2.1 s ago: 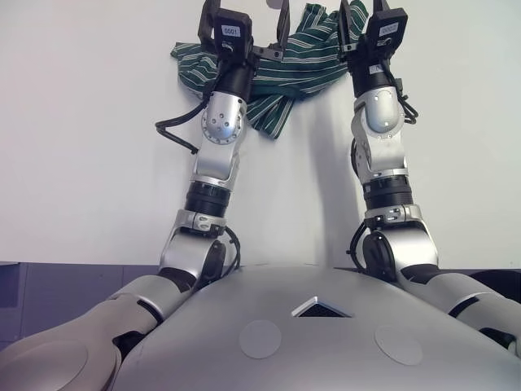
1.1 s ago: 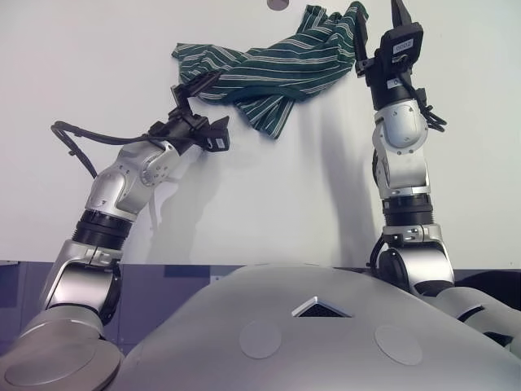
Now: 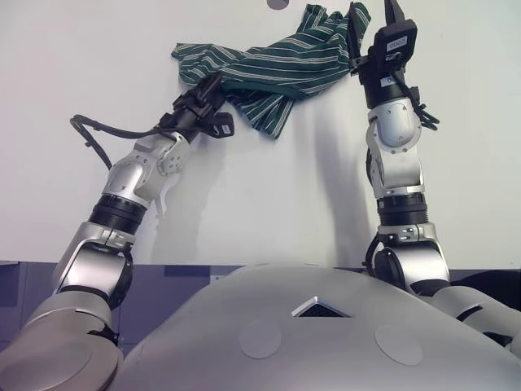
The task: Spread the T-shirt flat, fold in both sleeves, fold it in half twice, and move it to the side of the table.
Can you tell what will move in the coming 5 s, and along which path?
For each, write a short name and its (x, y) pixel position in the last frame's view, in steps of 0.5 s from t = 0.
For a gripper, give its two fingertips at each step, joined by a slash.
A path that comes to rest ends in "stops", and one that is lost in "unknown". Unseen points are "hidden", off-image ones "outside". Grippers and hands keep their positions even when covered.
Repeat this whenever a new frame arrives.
green striped T-shirt: (277, 66) (282, 64) (274, 55) (273, 51) (273, 50) (272, 24) (265, 12) (289, 103) (314, 193) (324, 133) (318, 109)
left gripper: (221, 74)/(226, 86) (213, 51)/(218, 61) (228, 0)/(234, 0) (229, 0)/(234, 0) (230, 0)/(236, 0) outside outside outside (271, 203)/(270, 208) (270, 50)/(270, 57) (266, 25)/(268, 30)
right gripper: (352, 2)/(388, 0) (334, 30)/(363, 5) (296, 97)/(315, 67) (311, 62)/(331, 35) (322, 46)/(327, 42) outside outside outside (405, 275)/(402, 267) (416, 64)/(415, 57) (353, 28)/(352, 22)

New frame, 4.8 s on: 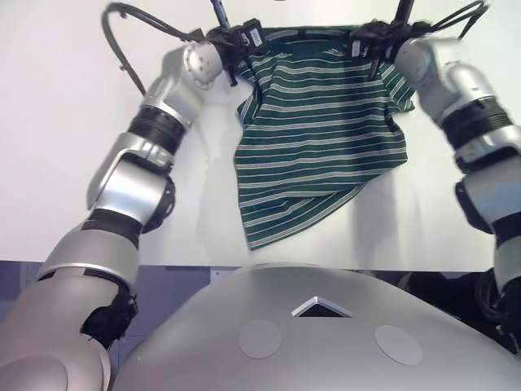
green striped T-shirt: (318, 125) (317, 85) (319, 86) (319, 86) (318, 85) (312, 84) (305, 87) (310, 94) (326, 106) (331, 98) (337, 90)
left gripper: (263, 37)/(265, 42) (271, 7)/(274, 12) (260, 47)/(269, 64) (261, 42)/(266, 60) (257, 47)/(259, 62) (232, 61)/(235, 68) (191, 56)/(212, 63) (242, 2)/(258, 8) (267, 9)/(281, 21) (281, 31)/(294, 43) (295, 53)/(307, 66)
right gripper: (350, 44)/(349, 37) (357, 4)/(357, 0) (356, 2)/(374, 0) outside outside outside (385, 25)/(412, 23) (381, 112)/(385, 101) (386, 71)/(393, 57) (368, 112)/(380, 92) (349, 154)/(366, 128)

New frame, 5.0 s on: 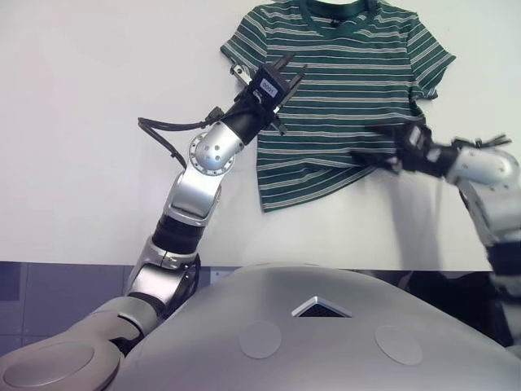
green striped T-shirt: (337, 90) (334, 93) (332, 95) (332, 95) (332, 95) (335, 99) (339, 100) (336, 100) (333, 100) (331, 97) (328, 92)
left gripper: (295, 53)/(307, 66) (312, 90)/(318, 101) (318, 105)/(322, 115) (319, 105)/(323, 116) (320, 105)/(324, 116) (321, 106)/(325, 117) (325, 103)/(330, 114) (324, 60)/(332, 71) (323, 21)/(334, 33) (325, 9)/(336, 22) (328, 5)/(338, 18)
right gripper: (349, 154)/(366, 128) (342, 181)/(352, 158) (332, 197)/(341, 176) (325, 190)/(332, 173) (333, 190)/(340, 174) (346, 205)/(351, 184) (338, 155)/(338, 142) (369, 157)/(373, 139) (390, 160)/(395, 144) (374, 134)/(376, 125) (350, 95)/(359, 81)

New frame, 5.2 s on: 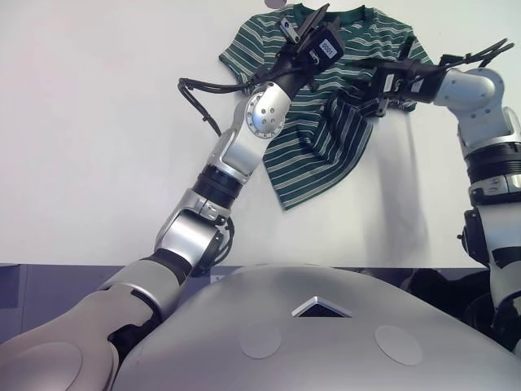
green striped T-shirt: (327, 90) (328, 91) (328, 91) (328, 91) (328, 90) (328, 91) (330, 92) (332, 94) (356, 108) (352, 108) (347, 115)
left gripper: (329, 4)/(339, 17) (333, 9)/(344, 22) (336, 13)/(347, 26) (336, 15)/(346, 29) (335, 18)/(345, 32) (333, 20)/(343, 33) (328, 25)/(339, 38) (322, 29)/(335, 42) (317, 42)/(330, 54) (296, 38)/(307, 56) (291, 86)/(297, 103)
right gripper: (341, 80)/(352, 63) (360, 112)/(368, 99) (366, 128)/(372, 118) (354, 120)/(359, 111) (348, 115)/(351, 106) (348, 114)/(351, 109) (341, 121)/(343, 115) (335, 127)/(335, 121) (464, 60)/(466, 42) (361, 106)/(362, 95) (374, 108)/(374, 95)

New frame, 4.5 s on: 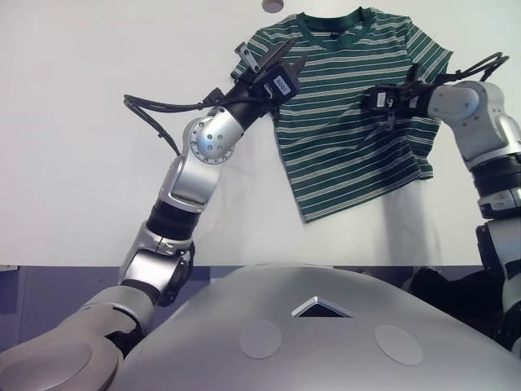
green striped T-shirt: (352, 108) (347, 115) (341, 122) (336, 129) (328, 136) (320, 144) (320, 144) stops
left gripper: (296, 38)/(307, 56) (291, 86)/(297, 103) (285, 134)/(287, 150) (280, 182)/(277, 196) (264, 145)/(262, 160) (247, 108)/(247, 123) (172, 89)/(200, 89) (198, 91)/(223, 86) (206, 78)/(219, 77) (229, 72)/(235, 73) (271, 77)/(278, 80)
right gripper: (361, 106)/(362, 95) (374, 108)/(374, 95) (388, 110)/(387, 95) (401, 112)/(399, 95) (418, 116)/(419, 100) (436, 119)/(439, 105) (440, 0)/(470, 0) outside outside outside outside

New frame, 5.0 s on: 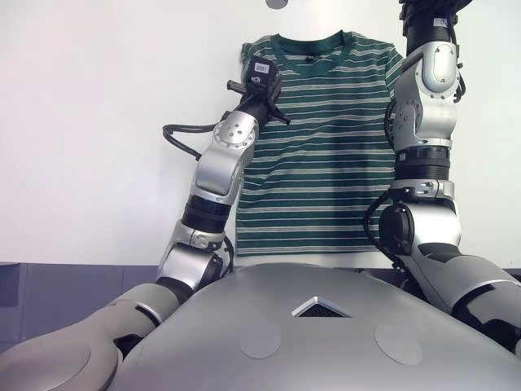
green striped T-shirt: (324, 146) (324, 146) (324, 146) (321, 148) (319, 150) (318, 150) (318, 151) (318, 153) (317, 152) (316, 151) (313, 124)
left gripper: (271, 77)/(278, 80) (220, 34)/(261, 35) (178, 0)/(247, 0) (176, 0)/(247, 0) (174, 0)/(246, 0) (202, 63)/(254, 83) (237, 180)/(243, 226) (251, 215)/(243, 250) (255, 214)/(247, 237) (252, 229)/(249, 235) (223, 146)/(221, 153)
right gripper: outside outside (419, 67)/(445, 78) (383, 70)/(400, 75) (347, 74)/(355, 71) (355, 93)/(375, 79) (419, 185)/(430, 162) (418, 238)/(418, 223) (388, 226)/(387, 221) (386, 215)/(386, 210) (414, 116)/(411, 108)

